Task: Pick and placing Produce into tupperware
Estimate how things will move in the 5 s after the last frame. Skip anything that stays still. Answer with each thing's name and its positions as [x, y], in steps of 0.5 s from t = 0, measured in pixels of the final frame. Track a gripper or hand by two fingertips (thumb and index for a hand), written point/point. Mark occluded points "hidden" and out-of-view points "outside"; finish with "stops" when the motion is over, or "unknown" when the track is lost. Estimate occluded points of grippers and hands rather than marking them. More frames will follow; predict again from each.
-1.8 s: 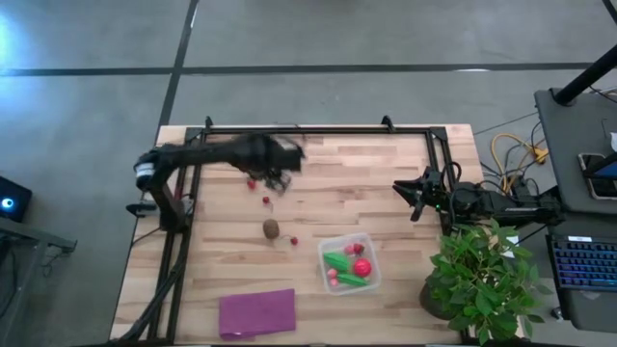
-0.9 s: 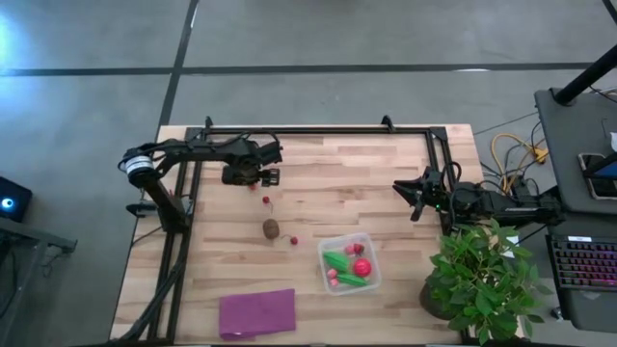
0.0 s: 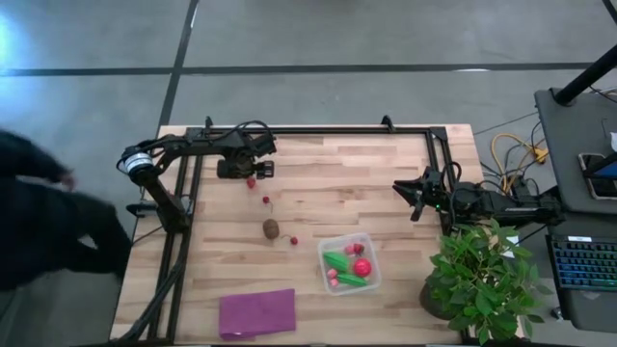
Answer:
red strawberry: [251, 182] [249, 183] [249, 183] [249, 183] [249, 184] hidden hidden hidden hidden [351, 257] [351, 257]
robot's left gripper: [246, 176]/[259, 177] [242, 185]/[256, 186] [249, 182]/[261, 182] [248, 181]/[261, 183] [250, 181]/[258, 183] [254, 183]/[261, 185] [311, 186]/[315, 192] [346, 241]/[348, 249] [349, 248]/[354, 261] [278, 188]/[290, 197] [265, 193]/[263, 206]

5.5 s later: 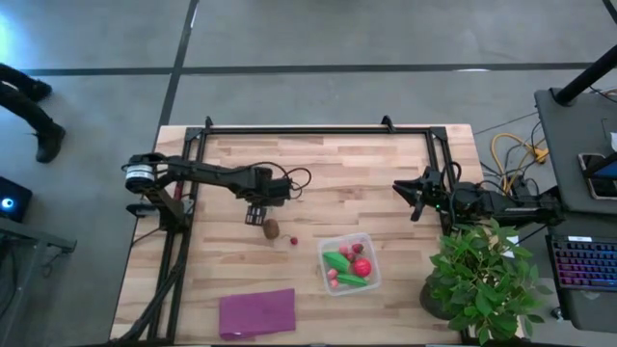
robot's left gripper: [266, 194]/[263, 206] [271, 190]/[269, 202] [271, 192]/[269, 204] [271, 194]/[270, 206] [271, 196]/[270, 204] [271, 198]/[270, 202] [278, 193]/[278, 197] [307, 210]/[307, 214] [346, 252]/[346, 256] [350, 253]/[354, 264] [301, 228]/[301, 242]

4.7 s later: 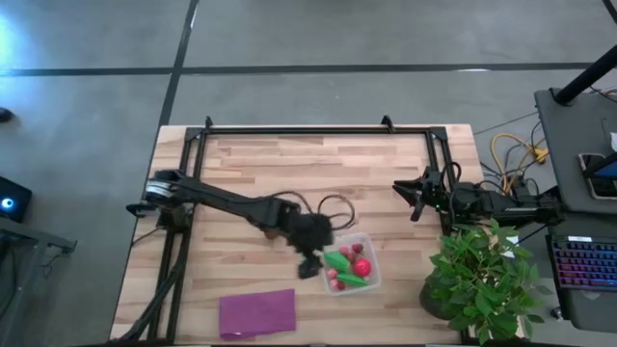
red cherry: hidden hidden hidden hidden hidden hidden hidden [322, 236] hidden [360, 253] [360, 253]
robot's left gripper: [328, 252]/[329, 266] [299, 230]/[297, 244] [297, 230]/[296, 243] [299, 231]/[298, 244] [297, 231]/[296, 244] [298, 232]/[297, 245] [298, 237]/[298, 243] [313, 233]/[313, 239] [351, 248]/[351, 254] [353, 250]/[355, 261] [290, 210]/[297, 220]

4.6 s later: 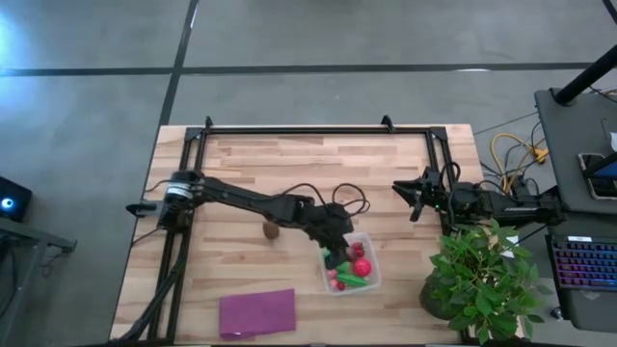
brown kiwi: [271, 228] [271, 228] [271, 228] [271, 228] [271, 228] [271, 228] [271, 228] [270, 228] [269, 228] [272, 228] [301, 232]
robot's left gripper: [352, 247]/[354, 259] [280, 209]/[290, 217] [273, 213]/[284, 220] [269, 214]/[281, 218] [267, 226]/[285, 225] [264, 227]/[283, 225] [265, 231]/[283, 229] [264, 232]/[281, 229] [263, 232]/[280, 230] [264, 232]/[277, 230] [297, 227]/[309, 231]

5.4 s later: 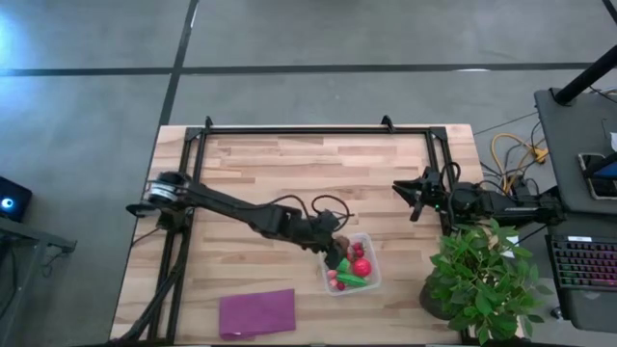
brown kiwi: [340, 245] hidden [349, 279] stops
robot's left gripper: [338, 242]/[346, 252] [349, 261]/[358, 268] [355, 254]/[368, 263] [374, 235]/[379, 240] [328, 205]/[318, 219] [277, 220]/[256, 237] [248, 195]/[234, 216] [231, 186]/[222, 210] [234, 197]/[224, 221] [243, 204]/[236, 227] [245, 206]/[238, 228]

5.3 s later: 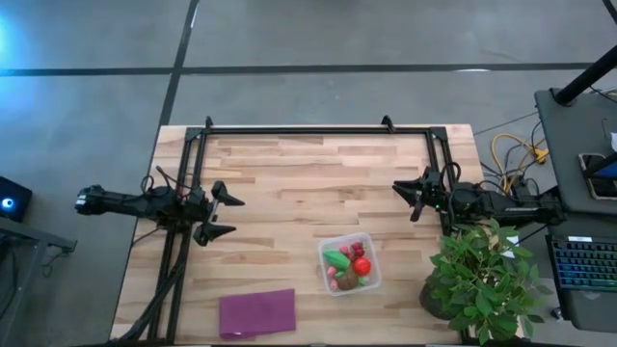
purple cloth: [257, 313] [257, 313] [257, 313] [257, 313] [257, 313] [257, 313] [257, 313] [257, 313] [270, 313] hidden hidden
hand on the right: outside outside outside outside outside outside outside [366, 294]/[373, 280] outside outside [388, 313]/[397, 302]

